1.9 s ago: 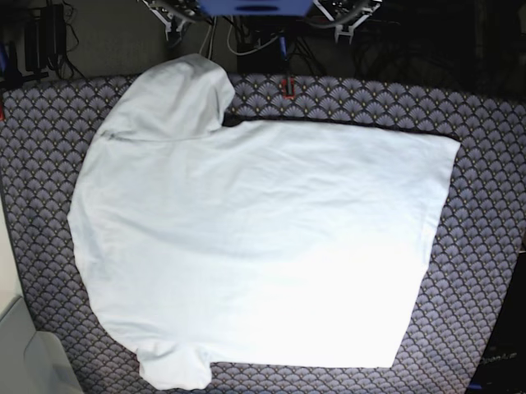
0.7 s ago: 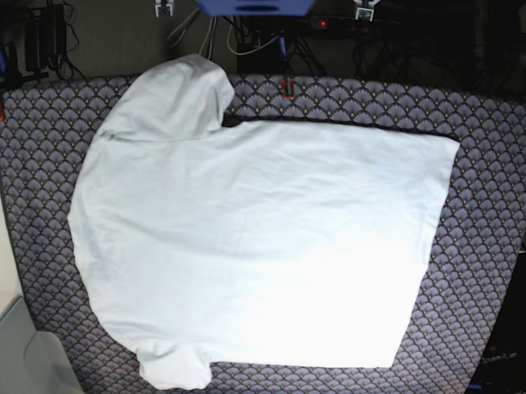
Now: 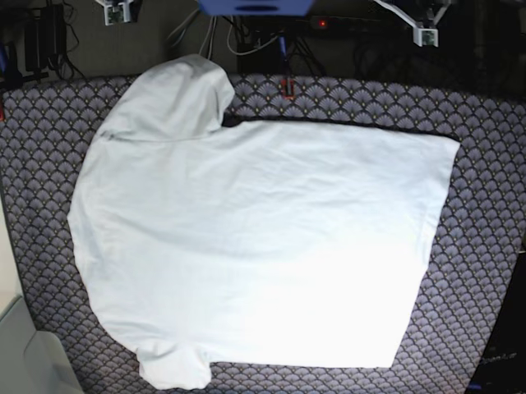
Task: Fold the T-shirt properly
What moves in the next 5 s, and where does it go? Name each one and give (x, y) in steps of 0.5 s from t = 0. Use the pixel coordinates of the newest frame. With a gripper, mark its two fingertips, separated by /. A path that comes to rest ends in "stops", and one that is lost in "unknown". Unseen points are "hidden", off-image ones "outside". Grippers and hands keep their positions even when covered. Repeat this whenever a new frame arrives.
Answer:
white T-shirt: (249, 232) (249, 232) (249, 232) (249, 232) (249, 232) (249, 232) (249, 232) (249, 232) (249, 232) (254, 225) (257, 215)
robot's left gripper: (402, 28)/(401, 28) (444, 75)/(442, 75) (456, 83)/(431, 84) (457, 83)/(431, 85) (457, 86)/(432, 88) (480, 103)/(455, 106) (485, 147)/(462, 155) (471, 144)/(451, 154) (459, 143)/(450, 148) (464, 145)/(463, 146) (464, 113)/(462, 114)
robot's right gripper: (135, 18)/(134, 19) (118, 83)/(106, 86) (147, 101)/(131, 103) (130, 98)/(115, 99) (152, 87)/(137, 88) (155, 85)/(153, 86) (154, 88)/(152, 88) (151, 89)/(150, 89) (151, 89)/(150, 89) (145, 91)/(143, 91) (122, 95)/(120, 96)

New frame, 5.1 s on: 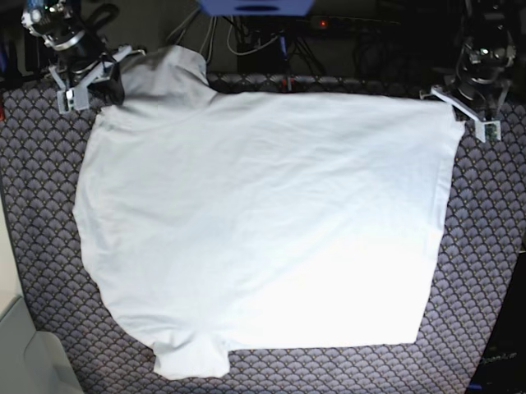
white T-shirt: (256, 213) (254, 225) (252, 239) (253, 248) (253, 257) stops
robot's left gripper: (463, 118)/(461, 118) (466, 156)/(464, 156) (459, 185)/(457, 185) (460, 210)/(458, 211) (462, 218)/(460, 218) (471, 219)/(453, 222) (474, 200)/(439, 205) (465, 168)/(434, 176) (464, 179)/(432, 187) (459, 180)/(428, 189) (440, 190)/(438, 190)
robot's right gripper: (122, 101)/(120, 101) (112, 137)/(110, 138) (105, 181)/(103, 181) (101, 199)/(100, 199) (103, 222)/(102, 222) (120, 220)/(104, 224) (91, 199)/(66, 203) (98, 169)/(74, 173) (106, 170)/(82, 174) stops

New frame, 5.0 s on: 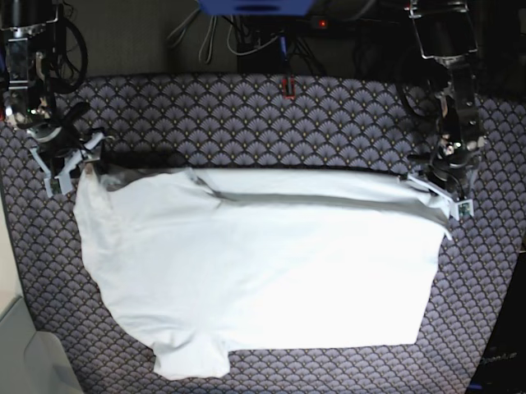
white T-shirt: (251, 259) (252, 258) (256, 252) (263, 243) (271, 234) (272, 238) (274, 218) (274, 206) (273, 200) stops
robot's left gripper: (440, 190)/(438, 190) (442, 189)/(440, 189) (448, 191)/(446, 191) (458, 191)/(456, 191) (482, 170)/(479, 170) (483, 175)/(480, 176) (475, 142)/(473, 143) (472, 125)/(470, 125) (472, 121)/(470, 121) (481, 117)/(462, 121) (485, 122)/(465, 125)
robot's right gripper: (106, 170)/(83, 174) (101, 174)/(90, 176) (92, 171)/(91, 171) (78, 179)/(76, 179) (74, 161)/(73, 162) (71, 185)/(70, 186) (83, 149)/(81, 150) (88, 110)/(87, 111) (97, 98)/(95, 99) (96, 98)/(90, 101) (90, 93)/(75, 101)

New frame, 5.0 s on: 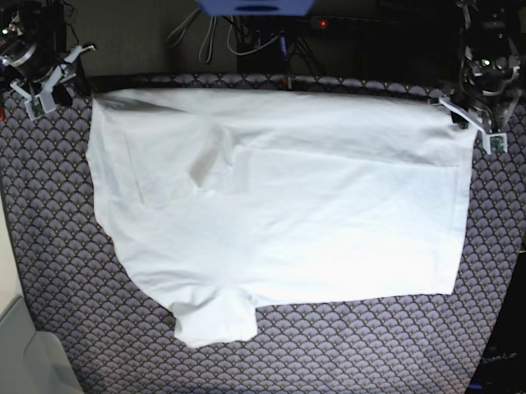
robot's left gripper: (485, 122)/(465, 125) (511, 173)/(492, 180) (489, 259)/(471, 268) (462, 275)/(444, 281) (461, 273)/(444, 278) (467, 267)/(449, 272) (471, 267)/(451, 274) (470, 252)/(445, 260) (469, 248)/(444, 256) (463, 248)/(438, 257) (446, 252)/(445, 253)
robot's right gripper: (90, 93)/(75, 101) (50, 155)/(31, 163) (101, 256)/(69, 268) (131, 263)/(103, 269) (147, 256)/(120, 259) (150, 257)/(130, 259) (143, 256)/(137, 257) (145, 253)/(133, 255) stops

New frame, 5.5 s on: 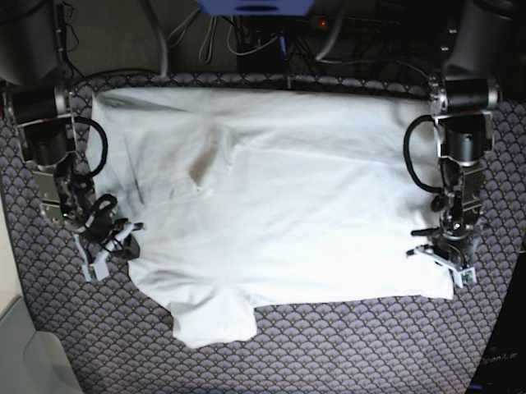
white T-shirt: (273, 199) (272, 198) (271, 195) (272, 189) (272, 179) (271, 169) (270, 163) (269, 159) (268, 155) (267, 152) (266, 150)
robot's left gripper: (444, 260)/(442, 261) (450, 255)/(448, 256) (457, 257)/(455, 258) (462, 262)/(460, 263) (480, 242)/(479, 244) (473, 221)/(471, 221) (468, 218)/(467, 219) (479, 208)/(477, 209) (474, 187)/(473, 188) (466, 180)/(464, 181) (462, 170)/(455, 175)
robot's right gripper: (138, 252)/(136, 253) (129, 251)/(127, 252) (123, 254)/(121, 255) (119, 249)/(117, 250) (118, 231)/(116, 232) (107, 210)/(105, 210) (97, 190)/(95, 191) (97, 186)/(95, 187) (98, 172)/(96, 173) (102, 140)/(100, 141) (102, 132)/(100, 133)

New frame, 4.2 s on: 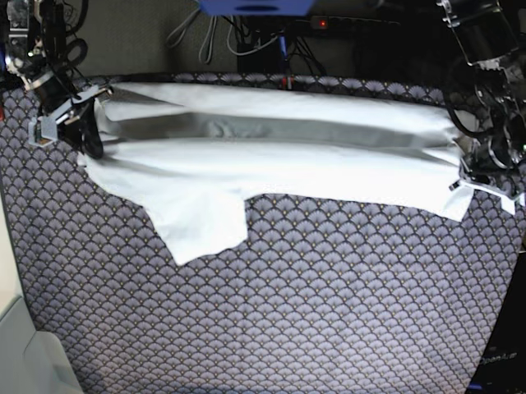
white T-shirt: (268, 154) (267, 151) (266, 149) (266, 148) (266, 146) stops
robot's left gripper: (469, 181)/(468, 182) (463, 170)/(456, 175) (464, 168)/(456, 173) (461, 155)/(454, 159) (468, 151)/(466, 152) (467, 138)/(466, 139) (465, 130)/(461, 133) (463, 133)/(456, 138) (469, 132)/(455, 142) (473, 130)/(450, 146) (472, 128)/(449, 143)
robot's right gripper: (100, 155)/(98, 156) (103, 133)/(101, 133) (102, 133)/(100, 134) (102, 134)/(100, 134) (102, 134)/(100, 135) (102, 135)/(100, 136) (106, 126)/(103, 128) (105, 118)/(84, 126) (66, 149)/(40, 157) (169, 197)/(144, 215) (184, 225)/(160, 241)

